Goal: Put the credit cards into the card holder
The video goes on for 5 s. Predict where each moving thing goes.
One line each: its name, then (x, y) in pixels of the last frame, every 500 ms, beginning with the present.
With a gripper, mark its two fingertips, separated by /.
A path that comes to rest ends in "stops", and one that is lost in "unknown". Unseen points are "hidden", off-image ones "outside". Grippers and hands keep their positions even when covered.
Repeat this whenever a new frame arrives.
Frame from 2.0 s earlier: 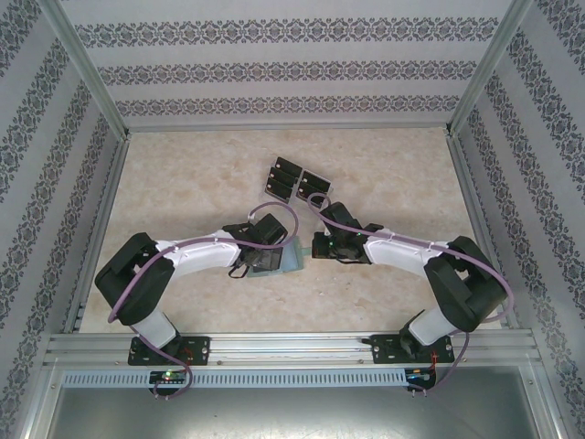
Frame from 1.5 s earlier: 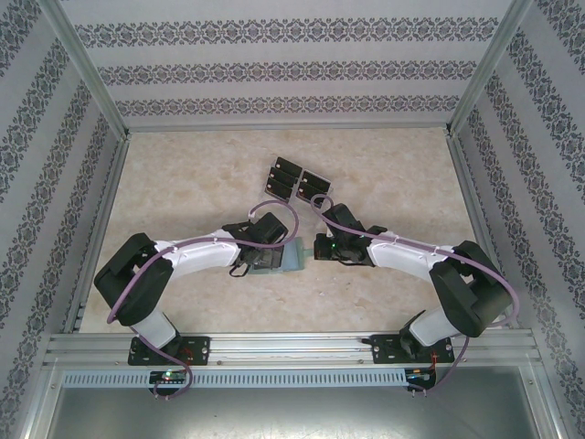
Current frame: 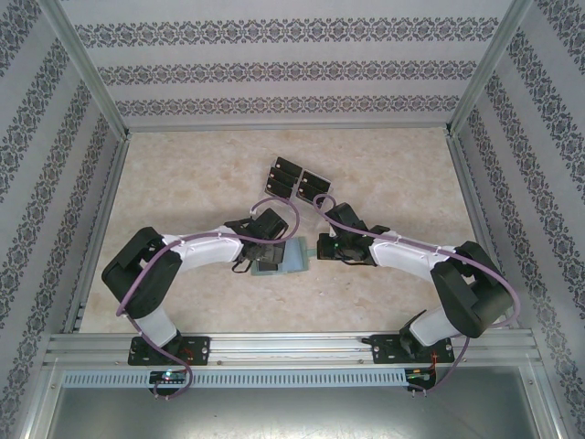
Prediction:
robot's left gripper: (244, 244)/(275, 250) (246, 238)/(278, 243) (234, 254)/(265, 260) stops
robot's right gripper: (321, 249)/(321, 249) (320, 248)/(328, 248) (306, 233)/(316, 233) (295, 244)/(304, 243) (294, 248)/(304, 247) (297, 250)/(307, 249) (298, 250)/(308, 249) (296, 250)/(305, 249) (291, 245)/(301, 244) (290, 249)/(301, 247) (292, 250)/(304, 248)

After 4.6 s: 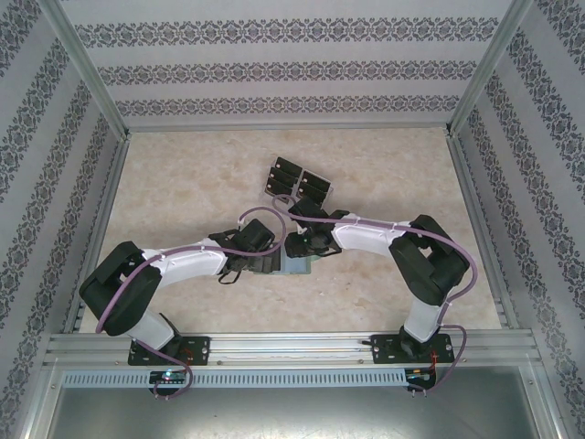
robot's left gripper: (235, 254)/(266, 259) (235, 254)/(266, 259) (235, 254)/(266, 259) (235, 254)/(266, 259) (235, 254)/(266, 259) (235, 254)/(266, 259) (235, 254)/(266, 259) (232, 247)/(264, 251) (219, 253)/(252, 253) (216, 252)/(249, 251) (213, 252)/(246, 252)
robot's right gripper: (291, 250)/(302, 248) (291, 250)/(303, 248) (283, 252)/(292, 251) (279, 248)/(290, 248) (283, 250)/(294, 250) (288, 253)/(298, 252) (292, 252)/(292, 252) (285, 245)/(286, 245) (276, 243)/(276, 243) (258, 249)/(268, 249) (261, 235)/(272, 236)

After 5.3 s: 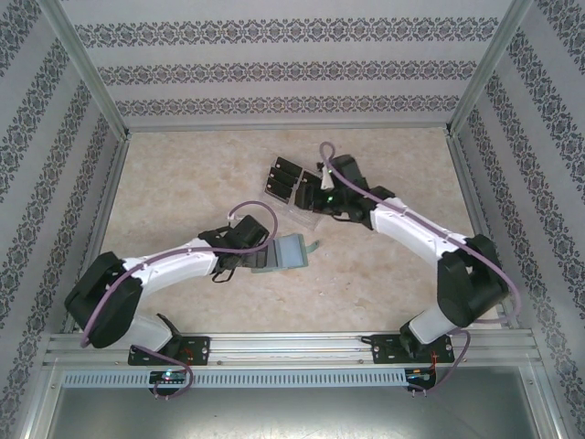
robot's right gripper: (295, 200)/(308, 203) (304, 174)/(319, 172) (307, 184)/(320, 179) (304, 189)/(317, 184) (307, 188)/(319, 181) (307, 187)/(318, 181) (309, 191)/(318, 185) (312, 189)/(314, 187) (306, 191)/(306, 190) (304, 186)/(304, 186) (303, 173)/(303, 173)

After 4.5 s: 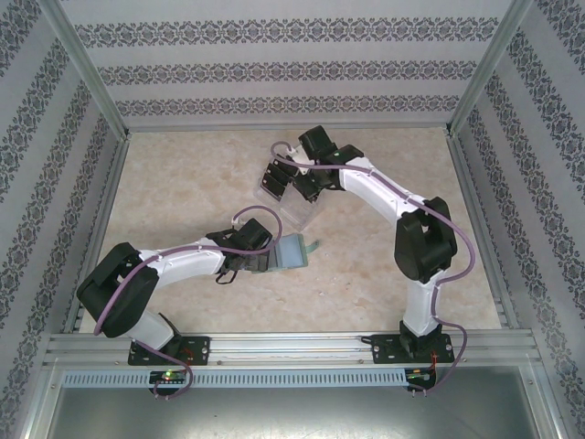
black credit card: (305, 188) (304, 204) (303, 219) (299, 233) (288, 242) (284, 247) stops
robot's right gripper: (305, 185)/(305, 185) (302, 172)/(303, 172) (308, 202)/(308, 202) (306, 231)/(306, 231) (296, 239)/(296, 240) (293, 245)/(293, 245) stops

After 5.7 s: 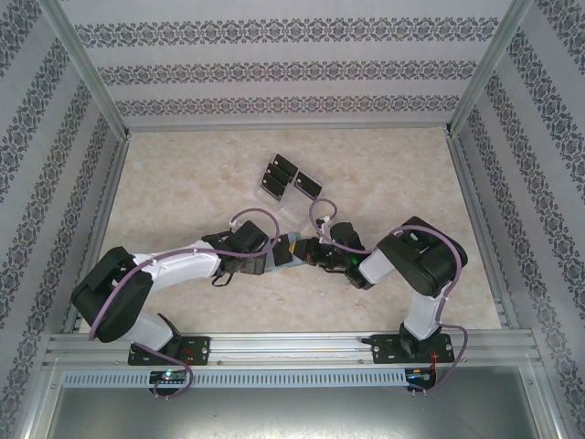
black credit card: (282, 250) (281, 250) (280, 250) (277, 250) (274, 252) (272, 252) (271, 252) (270, 254) (267, 256) (265, 259) (263, 261)
robot's left gripper: (224, 255)/(256, 261) (224, 255)/(256, 261) (224, 255)/(256, 261) (224, 255)/(256, 261) (224, 255)/(256, 261) (229, 245)/(261, 250) (245, 239)/(277, 244) (252, 241)/(282, 248) (247, 243)/(278, 249) (241, 246)/(272, 252) (236, 249)/(267, 254)
robot's right gripper: (290, 249)/(291, 249) (288, 248)/(289, 248) (288, 247)/(288, 247) (285, 249)/(285, 249) (278, 247)/(282, 250) (289, 232)/(301, 234) (299, 251)/(301, 251) stops

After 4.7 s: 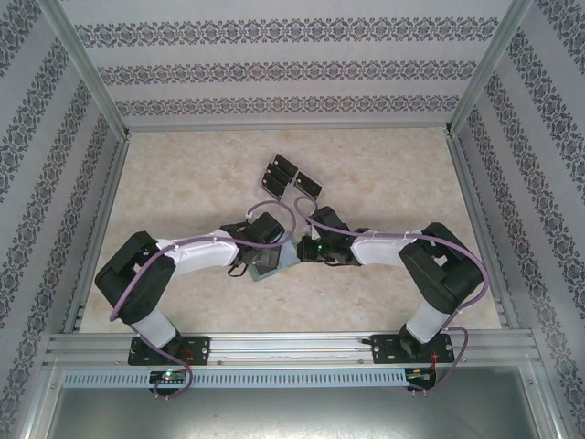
green card holder wallet: (272, 257) (275, 257) (275, 257) (275, 257) (276, 257) (275, 257) (275, 257) (275, 257) (278, 257) (291, 255) (303, 254)
black credit card: (263, 261) (263, 261) (263, 261) (263, 261) (262, 259) (262, 259) (262, 259) (262, 259) (265, 258) (277, 256) hidden
robot's left gripper: (239, 247)/(270, 253) (234, 244)/(266, 248) (225, 251)/(255, 247) (231, 250)/(259, 245) (237, 252)/(264, 246) (240, 252)/(267, 246) (245, 245)/(271, 239) (242, 240)/(269, 234) (242, 246)/(269, 240) (265, 241)/(291, 238) (292, 240)/(318, 237)
robot's right gripper: (300, 252)/(301, 253) (299, 248)/(307, 248) (303, 235)/(318, 234) (308, 236)/(308, 236) (311, 241)/(311, 241) (311, 243)/(311, 243) (311, 243)/(311, 243) (311, 244)/(311, 244) (311, 244)/(312, 244) (311, 244)/(311, 244) (323, 244)/(324, 244)

